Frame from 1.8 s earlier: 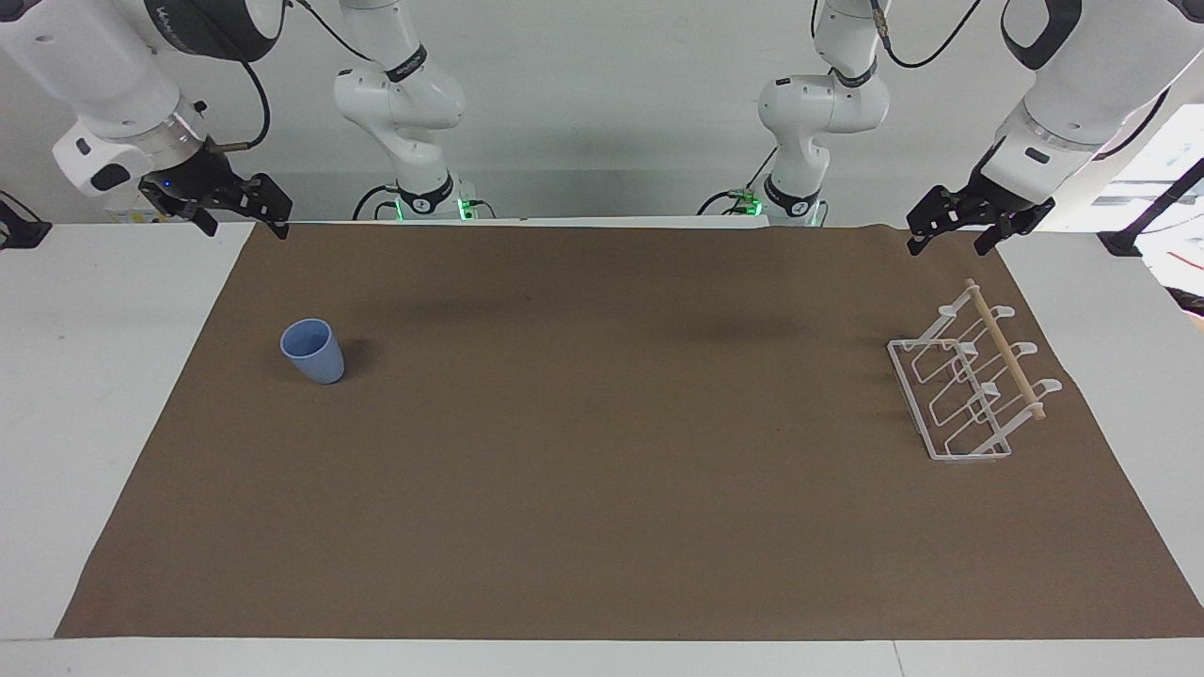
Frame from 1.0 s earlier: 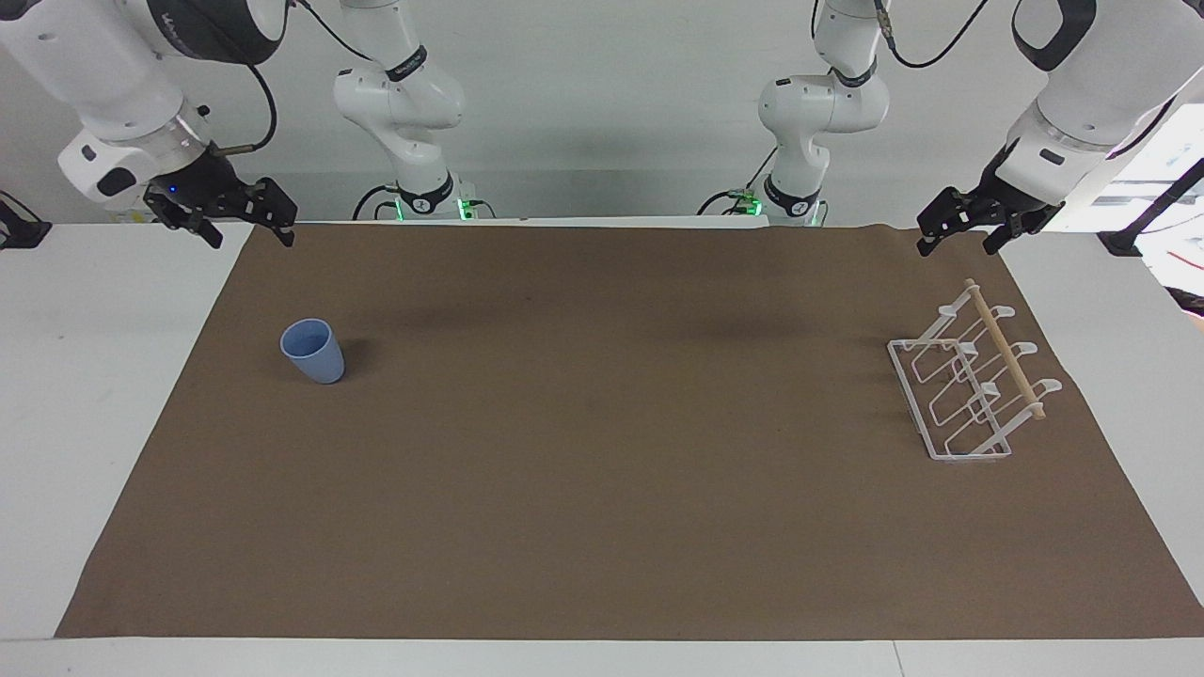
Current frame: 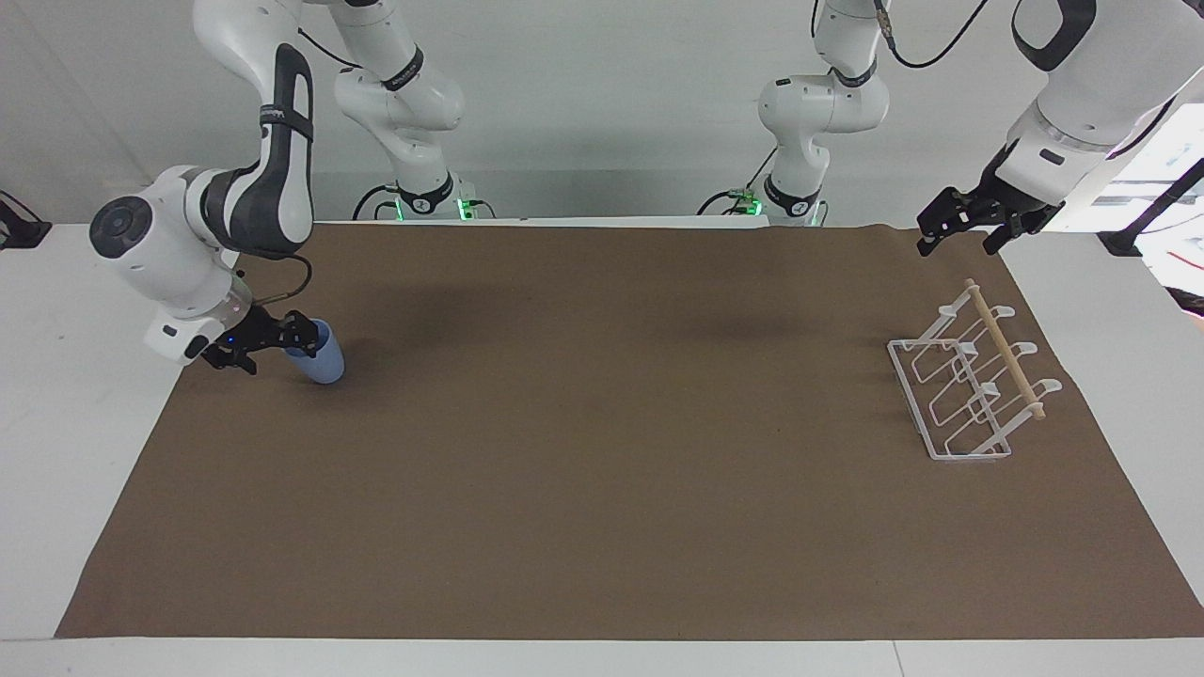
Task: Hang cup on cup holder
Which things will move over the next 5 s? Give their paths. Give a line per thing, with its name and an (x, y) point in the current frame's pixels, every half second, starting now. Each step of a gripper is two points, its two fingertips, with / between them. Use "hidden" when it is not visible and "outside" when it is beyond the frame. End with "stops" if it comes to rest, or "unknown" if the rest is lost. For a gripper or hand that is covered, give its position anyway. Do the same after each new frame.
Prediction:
blue plastic cup: (312, 352) (312, 352) (312, 352) (321, 346) (403, 320) (521, 289) (581, 282) (641, 275) (672, 271) stops
robot's left gripper: (926, 250)/(988, 248) (926, 250)/(988, 248) (926, 250)/(988, 248) (926, 250)/(988, 248) (926, 250)/(988, 248) (912, 245)/(972, 241) (873, 250)/(926, 236) (873, 250)/(926, 236) (854, 256)/(902, 237) stops
robot's right gripper: (256, 368)/(311, 353) (261, 361)/(312, 344) (273, 359)/(315, 343) (295, 354)/(298, 353) (357, 329)/(359, 328) (510, 294)/(512, 293) (605, 278)/(607, 277) (647, 271)/(649, 271) stops

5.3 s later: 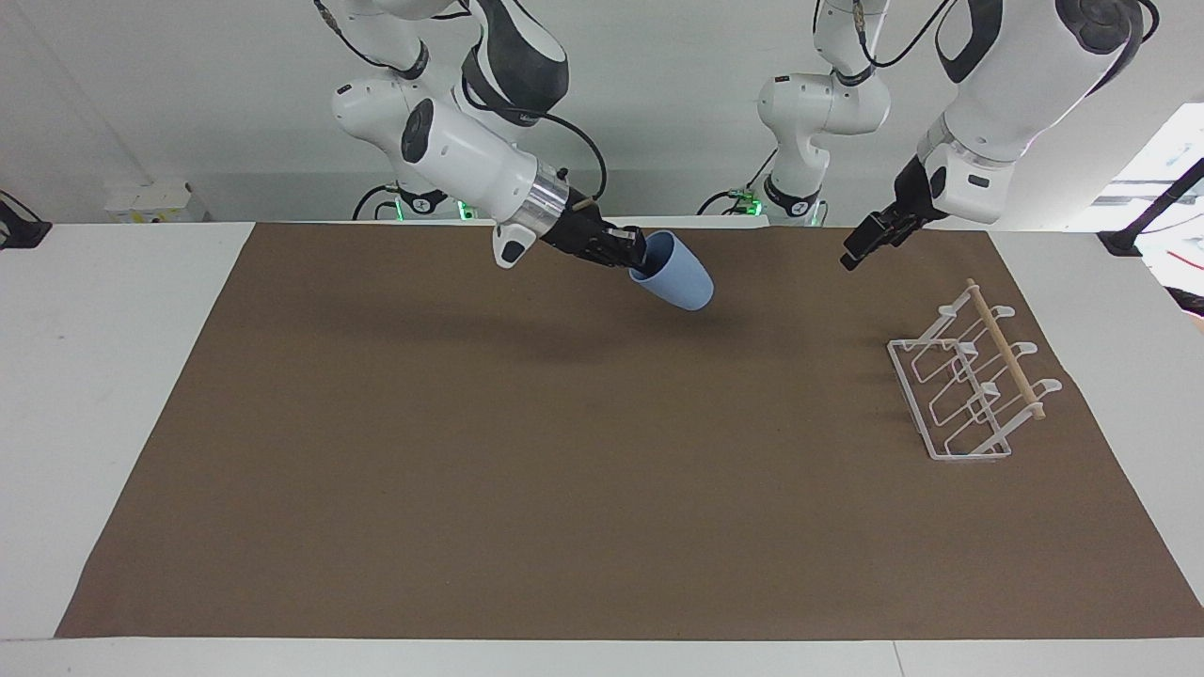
blue plastic cup: (672, 271) (672, 271) (672, 271) (672, 271) (672, 271) (671, 271) (669, 273) (667, 275) (667, 278) (680, 284) (741, 303)
robot's left gripper: (850, 264)/(892, 242) (858, 269)/(913, 261) (840, 286)/(861, 257) (801, 278)/(790, 232) (742, 275)/(737, 232) (707, 289)/(695, 248) (689, 304)/(675, 262) (668, 313)/(656, 276) (667, 313)/(656, 278) (669, 314)/(660, 280) (738, 337)/(734, 305)
robot's right gripper: (650, 269)/(652, 269) (650, 270)/(652, 269) (650, 270)/(652, 269) (650, 270)/(652, 269) (650, 270)/(652, 269) (650, 270)/(652, 269) (648, 272)/(650, 272) (645, 276)/(647, 276) (645, 277)/(647, 277) (632, 272)/(663, 270) (546, 270)/(583, 268)

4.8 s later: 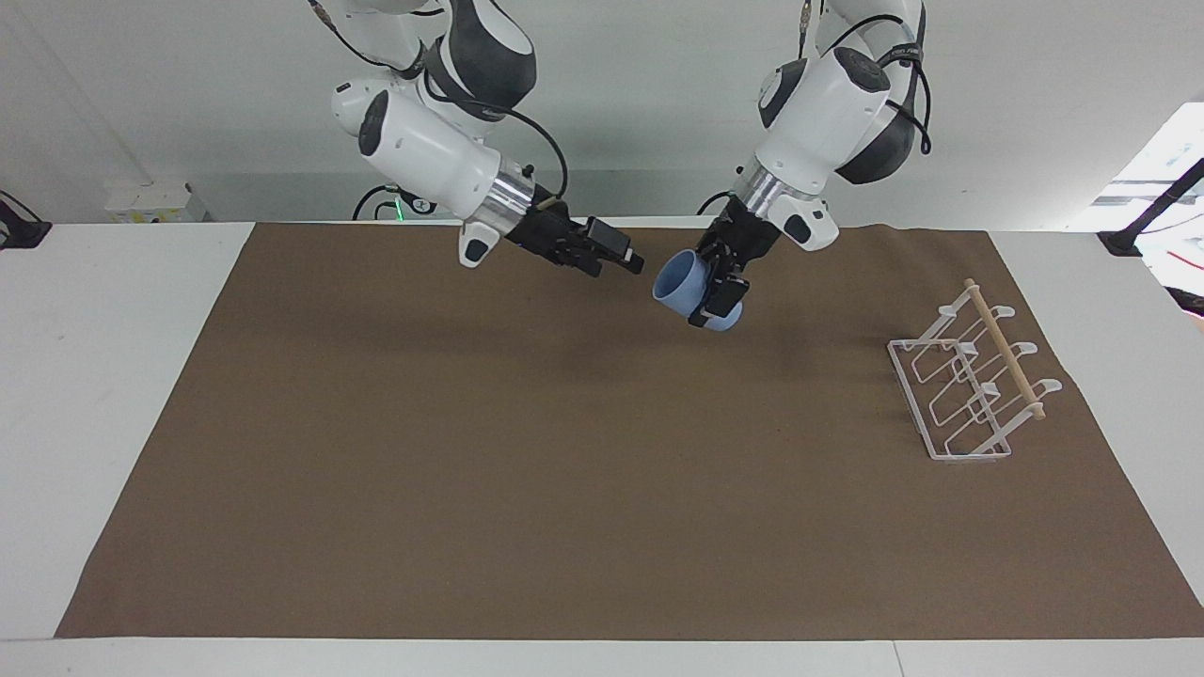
blue plastic cup: (698, 290) (802, 318) (905, 332) (958, 340) (1009, 349) (1006, 369) (988, 393) (973, 406) stops
robot's left gripper: (695, 324)/(689, 291) (801, 350)/(804, 318) (910, 361)/(912, 317) (978, 367)/(964, 320) (1036, 376)/(1016, 329) (1034, 398)/(1017, 353) (1027, 410)/(1010, 360) (1024, 419)/(1007, 363) (1050, 409)/(1029, 354) (1085, 389)/(1072, 327) (1126, 348)/(1127, 285)
robot's right gripper: (601, 270)/(640, 267) (450, 274)/(490, 274) (279, 277)/(338, 276) (190, 232)/(257, 235) (170, 223)/(238, 226) (174, 221)/(242, 223) stops

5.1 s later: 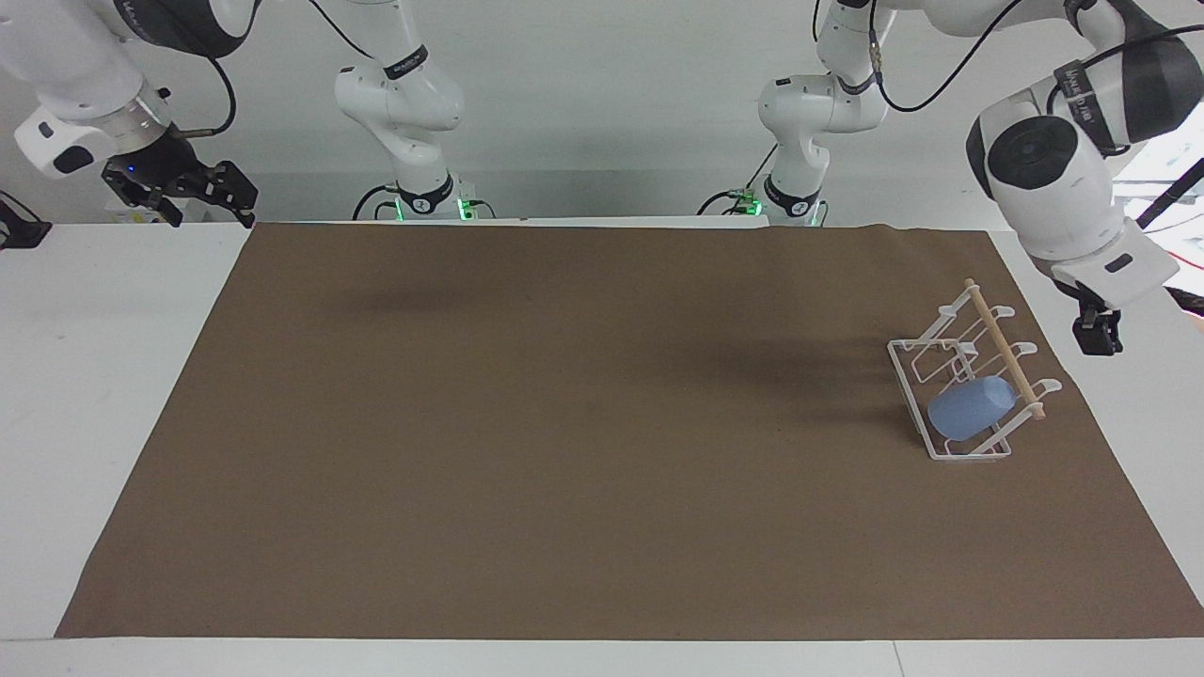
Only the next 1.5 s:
robot's left gripper: (1114, 344)/(1124, 284) (1008, 354)/(1047, 317) (890, 323)/(950, 316) (888, 297)/(951, 296)

